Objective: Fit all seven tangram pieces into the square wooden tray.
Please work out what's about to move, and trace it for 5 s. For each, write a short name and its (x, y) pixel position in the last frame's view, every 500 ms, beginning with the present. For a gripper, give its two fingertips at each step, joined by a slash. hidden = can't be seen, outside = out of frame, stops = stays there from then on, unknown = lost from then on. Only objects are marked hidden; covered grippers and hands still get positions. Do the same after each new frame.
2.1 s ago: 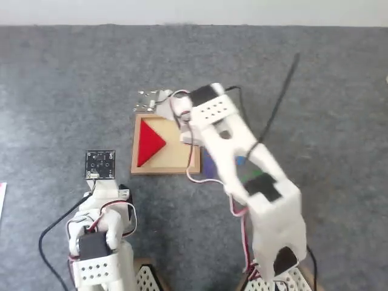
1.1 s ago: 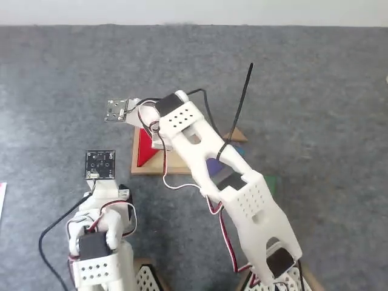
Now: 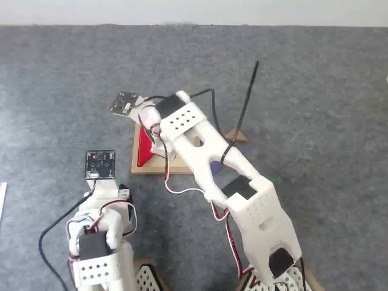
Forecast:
right gripper: (173, 147)/(183, 128) (172, 140)/(184, 126) (173, 143)/(185, 129) (172, 141)/(185, 128) (195, 145)/(208, 132) (210, 149)/(223, 137) (221, 153)/(235, 142) stops

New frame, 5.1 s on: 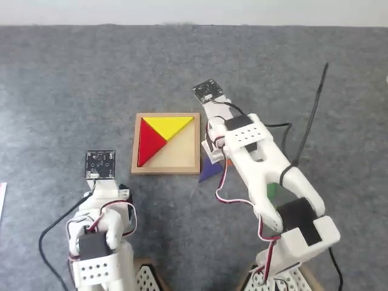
orange parallelogram: (228, 153) (227, 147) (226, 142) (229, 144) (227, 155) (228, 154) (229, 153) (226, 146) (205, 139) (194, 138) (187, 141)
right gripper: (220, 155)/(235, 144) (219, 148)/(234, 138) (219, 141)/(233, 133) (221, 143)/(235, 135) (219, 153)/(233, 145) (219, 152)/(233, 144) (221, 150)/(236, 142) (219, 142)/(233, 135) (198, 136)/(212, 130) (187, 135)/(202, 129) (180, 139)/(195, 132)

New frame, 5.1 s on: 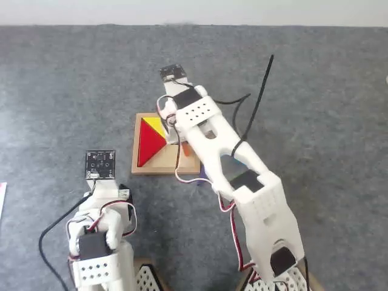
orange parallelogram: (186, 142) (173, 155) (179, 153) (181, 152) (182, 151) (186, 151) (186, 149) (187, 146) (188, 143) (188, 140) hidden
right gripper: (179, 139)/(193, 133) (170, 144)/(187, 136) (153, 164)/(169, 152) (161, 155)/(176, 145) (168, 147)/(183, 138) (173, 143)/(188, 134) (183, 135)/(198, 128) (185, 133)/(200, 126) (183, 134)/(197, 127) (180, 135)/(195, 128) (182, 146)/(196, 137)

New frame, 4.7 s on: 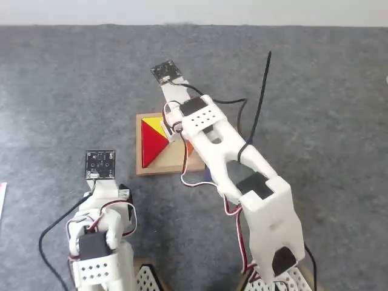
yellow triangle: (168, 126) (168, 126) (168, 126) (162, 117) (162, 117) (162, 117) (162, 117) (163, 119) (167, 123) (172, 129) (176, 133)
orange parallelogram: (189, 139) hidden hidden hidden (186, 120) hidden hidden hidden hidden hidden (195, 144)
square wooden tray: (169, 142) (169, 142) (169, 142) (169, 134) (169, 134) (169, 134) (169, 134) (169, 135) (170, 140) (173, 147) (174, 151)
right gripper: (179, 136)/(193, 128) (184, 153)/(197, 143) (189, 153)/(201, 143) (186, 139)/(199, 130) (204, 130)/(218, 123) (201, 137)/(214, 129) (192, 148)/(205, 138) (191, 152)/(203, 141) (194, 150)/(206, 140) (196, 149)/(208, 138) (211, 166)/(222, 155)

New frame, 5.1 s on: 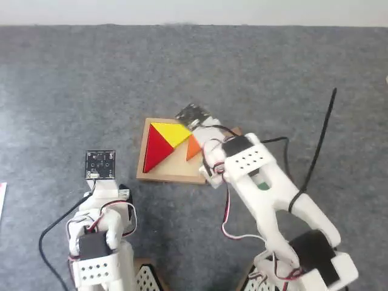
right gripper: (218, 174)/(229, 163) (218, 180)/(228, 169) (223, 184)/(229, 169) (224, 185)/(228, 169) (224, 184)/(229, 168) (224, 184)/(229, 168) (228, 190)/(229, 173) (231, 194)/(227, 178) (232, 194)/(223, 180) (237, 189)/(225, 176) (231, 186)/(224, 171)

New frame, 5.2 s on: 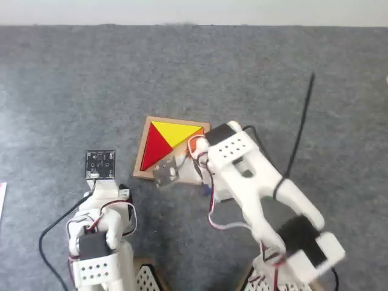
purple triangle: (215, 184) (215, 184) (215, 184) (215, 184) (215, 184) (216, 186) (216, 186) (216, 186) (217, 187) (220, 190) (216, 191)
right gripper: (229, 184)/(224, 169) (202, 178)/(217, 172) (199, 181)/(216, 181) (202, 178)/(219, 180) (206, 175)/(223, 179) (207, 174)/(224, 177) (207, 176)/(224, 179) (207, 178)/(224, 182) (208, 179)/(225, 183) (210, 183)/(226, 188) (206, 185)/(222, 190)

